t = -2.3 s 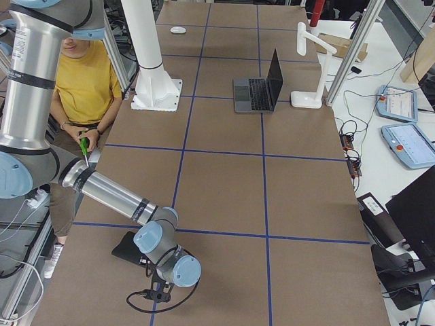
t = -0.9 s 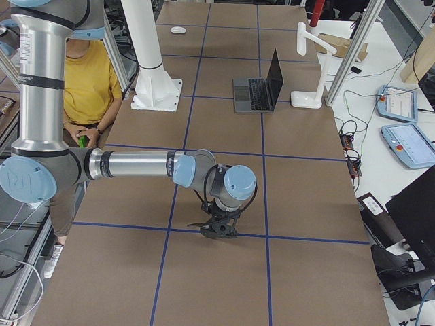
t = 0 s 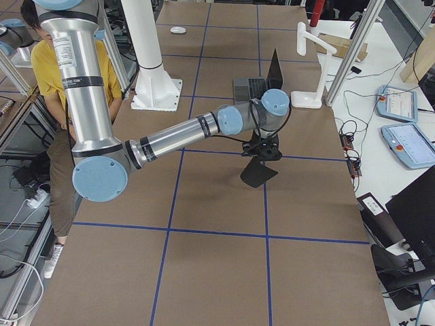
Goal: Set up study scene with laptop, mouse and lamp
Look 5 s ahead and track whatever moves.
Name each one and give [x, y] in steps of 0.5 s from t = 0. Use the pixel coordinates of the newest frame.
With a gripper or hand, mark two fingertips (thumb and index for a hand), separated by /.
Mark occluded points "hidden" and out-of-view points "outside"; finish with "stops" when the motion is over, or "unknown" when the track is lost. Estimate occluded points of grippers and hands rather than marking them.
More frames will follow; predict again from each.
black mouse pad: [258, 173] [253, 154] [247, 135] [246, 128] [248, 129] stops
robot's right gripper: [256, 158]/[256, 158] [255, 124]/[255, 124] [247, 111]/[247, 111] [241, 115]/[241, 115] [248, 118]/[248, 118] [260, 122]/[260, 122] [262, 119]/[262, 119] [261, 122]/[261, 122] [262, 125]/[258, 125] [267, 123]/[253, 126] [268, 119]/[253, 124]

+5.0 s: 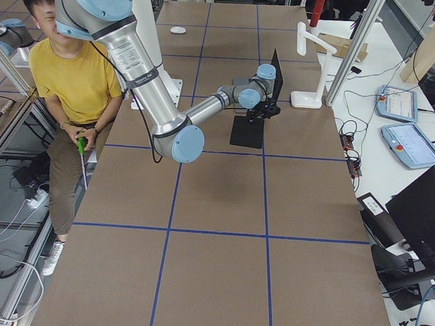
hand on the left: [85, 129]/[80, 144] [74, 83]/[76, 87] [66, 64]/[71, 62] [66, 83]/[70, 82] [73, 129]/[71, 133] [73, 147]/[70, 154] [71, 151]/[69, 160] [71, 150]/[68, 159] [71, 149]/[67, 158] [57, 131]/[51, 137] [34, 102]/[26, 102]
hand on the right: [76, 136]/[84, 149] [78, 135]/[85, 149] [78, 134]/[85, 149] [78, 135]/[85, 149] [78, 135]/[84, 149] [76, 132]/[80, 146] [73, 127]/[75, 141] stops
robot's right gripper: [268, 118]/[253, 124] [273, 111]/[265, 124] [279, 124]/[280, 140] [279, 137]/[284, 153] [279, 141]/[282, 158] [283, 140]/[283, 157] [288, 137]/[288, 155] [283, 147]/[288, 165] [276, 156]/[282, 174] stops

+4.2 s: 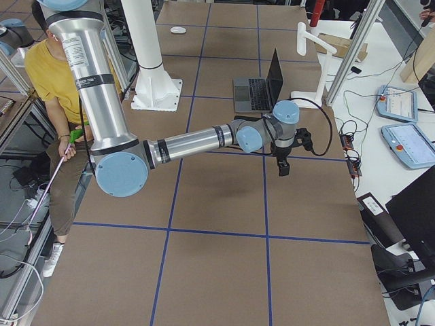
hand on the left: [71, 149]/[67, 158] [48, 120]/[41, 123] [25, 90]/[16, 89] [13, 47]/[11, 38] [12, 33]/[12, 24] [14, 31]/[13, 22] [17, 28]/[15, 20] [22, 25]/[20, 17] [21, 25]/[20, 17] [18, 26]/[17, 18] [15, 27]/[14, 19]
robot's left gripper: outside outside outside [199, 2]/[198, 7] [199, 7]/[198, 12] [193, 15]/[192, 21] [187, 18]/[185, 24] [181, 24]/[178, 30] stops

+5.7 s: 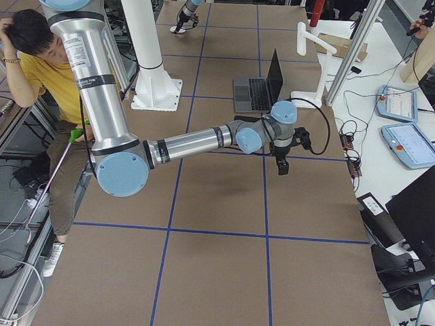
white computer mouse: [178, 30] [178, 29] [178, 28] [178, 28] [179, 29] [181, 31] [184, 33] [188, 36] [194, 39] [202, 43] [212, 49]
hand on the left: [11, 27]/[12, 19] [12, 29]/[13, 22] [14, 31]/[15, 24] [16, 32]/[17, 25] [20, 28]/[21, 22] [25, 25]/[26, 18] [22, 24]/[22, 17] [16, 26]/[15, 18] [19, 34]/[16, 27] [53, 123]/[50, 130] [64, 136]/[61, 143]
robot's left gripper: [175, 27]/[172, 33] [173, 27]/[171, 33] [173, 27]/[171, 32] [172, 25]/[170, 29] [171, 25]/[169, 29] [174, 28]/[173, 31] [179, 33]/[178, 36] [183, 36]/[182, 38] [188, 39]/[188, 41] [196, 43]/[196, 45] [208, 49]/[208, 51]

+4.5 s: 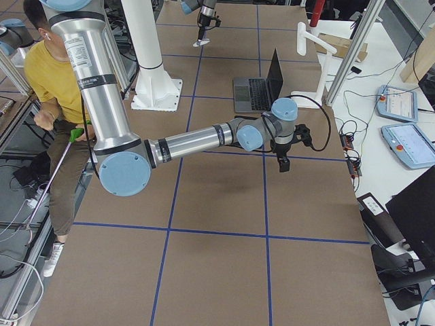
white computer mouse: [201, 43] [212, 48] [220, 55] [225, 62] [230, 75] [236, 92] [241, 103] [243, 108] [243, 111] [243, 114] [243, 115]
hand on the left: [52, 122]/[50, 130] [64, 135]/[60, 142] [71, 142]/[67, 150] [71, 142]/[68, 150] [71, 150]/[68, 158] [72, 166]/[68, 174] [67, 185]/[64, 194] [62, 195]/[59, 205] outside outside outside
hand on the right: [76, 127]/[76, 141] [76, 127]/[76, 141] [75, 127]/[75, 141] [74, 126]/[73, 140] [72, 132]/[72, 146] [70, 145]/[71, 160] [58, 163]/[63, 178] [49, 173]/[56, 188] outside outside outside
robot's left gripper: [196, 43]/[196, 45] [207, 48]/[207, 50] [214, 53]/[215, 56] [217, 59]/[218, 62] [226, 74]/[227, 78] [230, 93]/[231, 99] [234, 99]/[236, 106] [238, 105]/[240, 112] [239, 110]/[240, 117] stops

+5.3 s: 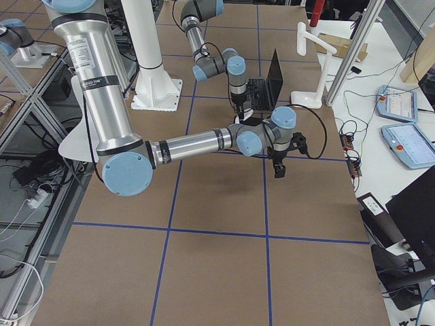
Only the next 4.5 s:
white computer mouse: [243, 115] [242, 118] [241, 121] stops
robot's left gripper: [238, 113]/[239, 120] [238, 113]/[239, 120] [238, 112]/[239, 120] [238, 112]/[240, 120] [237, 107]/[238, 117] [229, 84]/[229, 93] [234, 42]/[230, 49] [248, 12]/[243, 18] outside outside
robot's right gripper: [271, 160]/[277, 177] [271, 160]/[277, 177] [271, 160]/[277, 178] [271, 160]/[277, 177] [271, 160]/[277, 177] [271, 160]/[277, 177] [270, 164]/[277, 181] [269, 178]/[278, 196] [266, 197]/[274, 219] [258, 201]/[263, 225]

